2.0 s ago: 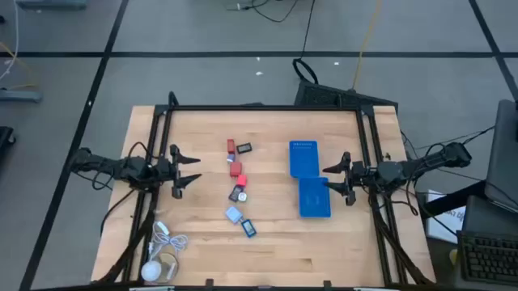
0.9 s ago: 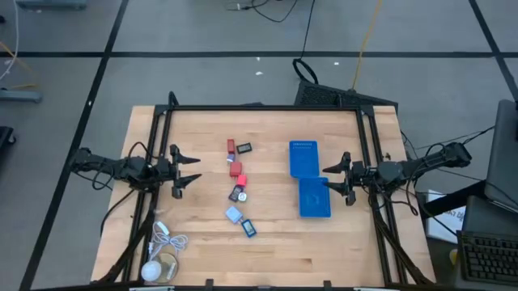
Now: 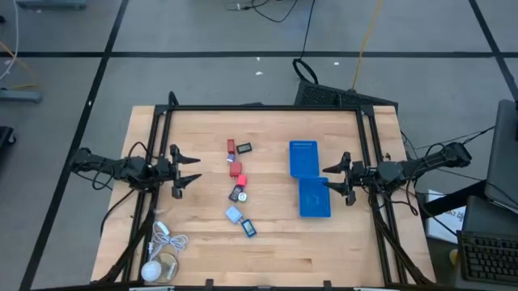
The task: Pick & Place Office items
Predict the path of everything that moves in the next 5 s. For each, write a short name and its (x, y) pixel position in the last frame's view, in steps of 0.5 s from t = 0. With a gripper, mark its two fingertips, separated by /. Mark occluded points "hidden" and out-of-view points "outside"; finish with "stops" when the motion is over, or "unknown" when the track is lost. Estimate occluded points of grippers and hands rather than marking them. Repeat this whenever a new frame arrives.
robot's left gripper: (201, 162)/(202, 175) (201, 162)/(202, 175) (201, 162)/(202, 175) (201, 162)/(202, 175) (201, 162)/(202, 175) (201, 162)/(202, 175) (201, 162)/(202, 175) (201, 162)/(202, 175) (201, 162)/(202, 175) (201, 162)/(202, 175) (192, 144)/(196, 155)

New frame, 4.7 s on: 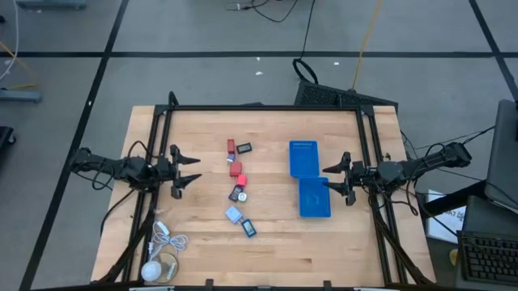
narrow red stamp: (231, 146) (231, 146) (231, 146) (231, 146) hidden hidden hidden hidden (238, 137) (241, 139) (244, 141)
robot's left gripper: (201, 162)/(202, 175) (185, 135)/(189, 142) (198, 135)/(207, 140) (219, 135)/(233, 141) (227, 145)/(240, 149) (225, 147)/(237, 151) (229, 146)/(237, 151) (231, 146)/(235, 149) (236, 137)/(239, 140) (240, 126)/(243, 129) (245, 136)/(247, 141)

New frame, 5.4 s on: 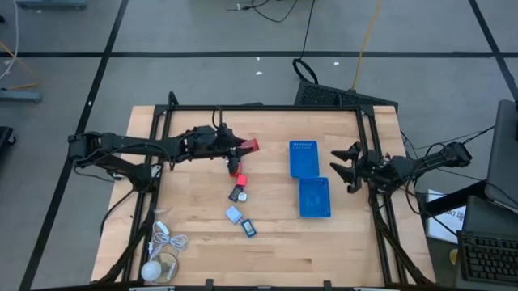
narrow red stamp: (249, 146) (267, 155) (279, 162) (280, 169) (279, 167) (279, 167) (279, 168) (280, 169) (282, 169) (287, 165) (294, 159)
robot's left gripper: (251, 143)/(253, 148) (270, 152)/(270, 157) (282, 160)/(282, 165) (281, 166)/(281, 171) (281, 164)/(281, 169) (281, 164)/(281, 169) (281, 165)/(281, 171) (276, 158)/(277, 170) (257, 150)/(257, 168) (234, 144)/(241, 157) (234, 144)/(240, 157)
robot's right gripper: (328, 165)/(329, 155) (312, 162)/(317, 152) (292, 158)/(296, 148) (282, 161)/(285, 148) (280, 169)/(280, 156) (280, 167)/(280, 160) (280, 169)/(280, 162) (281, 171)/(280, 165) (282, 171)/(281, 166) (288, 168)/(288, 162) (291, 166)/(291, 160)

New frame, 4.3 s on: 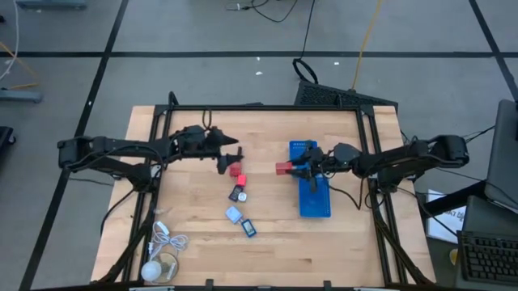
narrow red stamp: (284, 168) (291, 161) (298, 155) (304, 148) hidden hidden (307, 155) stops
robot's left gripper: (239, 142)/(244, 156) (234, 144)/(240, 158) (234, 144)/(240, 157) (234, 144)/(240, 157) (235, 143)/(241, 156) (235, 143)/(241, 156) (235, 143)/(241, 156) (237, 144)/(243, 155) (233, 168)/(242, 176) (239, 170)/(250, 175) (240, 161)/(250, 172)
robot's right gripper: (285, 169)/(285, 164) (291, 165)/(291, 160) (290, 166)/(290, 160) (304, 150)/(306, 144) (305, 153)/(307, 148) (302, 154)/(306, 145) (299, 148)/(305, 137) (296, 150)/(297, 136) (298, 155)/(298, 140) stops

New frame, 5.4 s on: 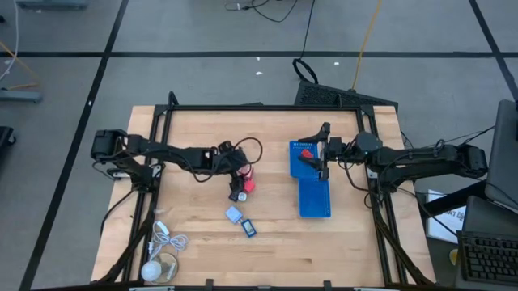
wide red stamp: (245, 172) (250, 174) (244, 171) (235, 170) (228, 172) (235, 173) (249, 174) (264, 175) hidden hidden (260, 171)
small pink stamp: (248, 186) (272, 191) (277, 196) (280, 200) stops
robot's left gripper: (242, 157)/(247, 174) (251, 163)/(255, 179) (235, 158)/(247, 167) (231, 157)/(242, 168) (208, 157)/(221, 167) (222, 167)/(236, 176) (253, 162)/(260, 177) (267, 165)/(269, 182) (256, 159)/(266, 172) (254, 164)/(265, 174) (250, 167)/(261, 177)

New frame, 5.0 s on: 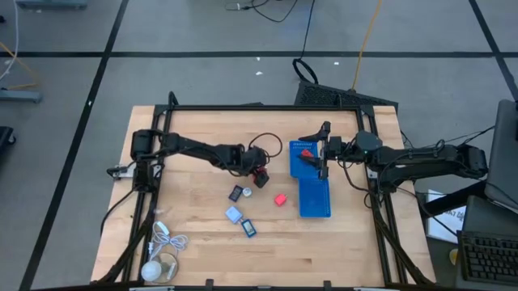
wide red stamp: (260, 171) (259, 170) (257, 168) (271, 162) (284, 157) (285, 158) (284, 162) (284, 160) (283, 158) (291, 159) (300, 160)
robot's left gripper: (250, 167)/(261, 177) (250, 163)/(261, 174) (256, 165)/(258, 169) (282, 155)/(284, 160) (288, 154)/(289, 160) (288, 157)/(290, 163) (288, 160)/(289, 166) (286, 168)/(289, 186) (280, 168)/(283, 188) (277, 152)/(281, 175) (269, 152)/(275, 171)
robot's right gripper: (297, 154)/(299, 139) (297, 153)/(299, 138) (297, 154)/(298, 139) (296, 159)/(297, 145) (292, 163)/(292, 149) (288, 162)/(288, 150) (289, 164)/(288, 158) (289, 164)/(288, 158) (289, 164)/(288, 158) (294, 160)/(295, 155) (302, 162)/(304, 157)

